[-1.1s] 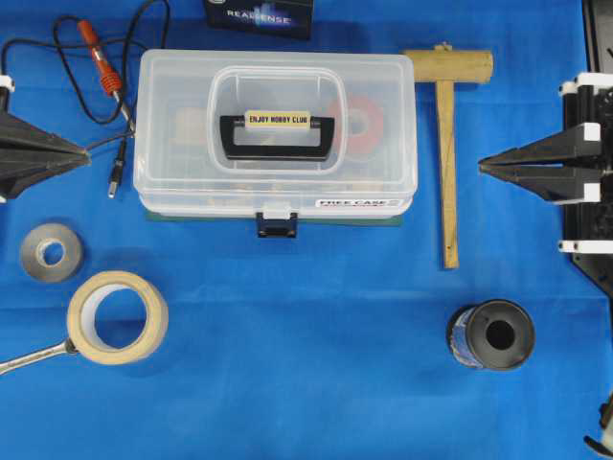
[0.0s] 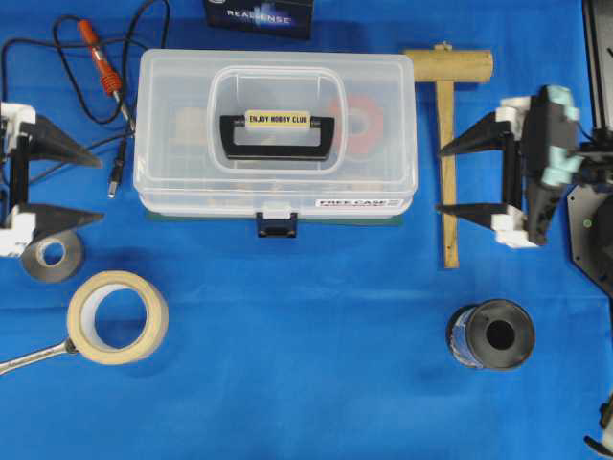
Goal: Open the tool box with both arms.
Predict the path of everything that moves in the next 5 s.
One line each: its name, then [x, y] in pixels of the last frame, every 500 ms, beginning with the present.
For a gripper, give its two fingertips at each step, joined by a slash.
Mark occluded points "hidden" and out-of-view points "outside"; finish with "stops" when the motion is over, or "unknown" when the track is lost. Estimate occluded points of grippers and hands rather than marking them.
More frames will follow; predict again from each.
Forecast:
clear plastic toolbox lid: [276, 126] [276, 126] [276, 126] [276, 124] [275, 121] [276, 113] [276, 83] [277, 46] [282, 35] [285, 25] [278, 23]
robot's left gripper: [100, 160]/[101, 224] [109, 110]/[124, 170] [130, 106]/[146, 165] [131, 105]/[147, 165] [128, 97]/[144, 158] [127, 88]/[144, 149] [110, 41]/[135, 102] outside/[131, 50] outside outside outside
robot's right gripper: [439, 215]/[445, 150] [418, 184]/[433, 126] [411, 180]/[426, 120] [408, 178]/[423, 118] [406, 169]/[421, 108] [407, 157]/[423, 93] [414, 108]/[438, 45] [420, 57]/outside [425, 13]/outside outside outside

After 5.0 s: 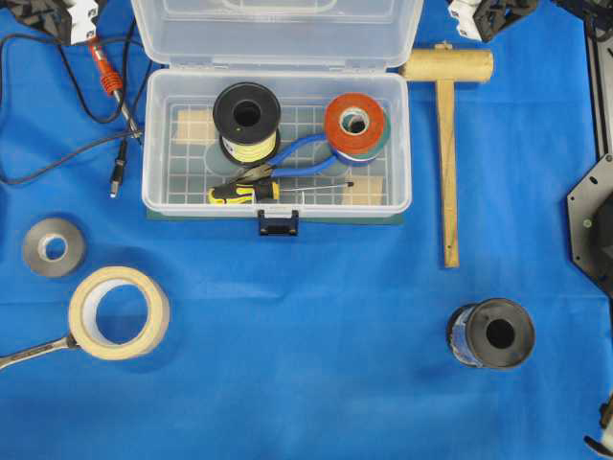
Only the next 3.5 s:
robot's left gripper: outside outside outside/[67, 39] [71, 104]/[77, 177] [77, 141]/[76, 212] [69, 140]/[67, 212] stops
robot's right gripper: outside outside [450, 57]/[485, 0] [427, 204]/[432, 132] [449, 231]/[449, 162] [473, 237]/[473, 172] stops

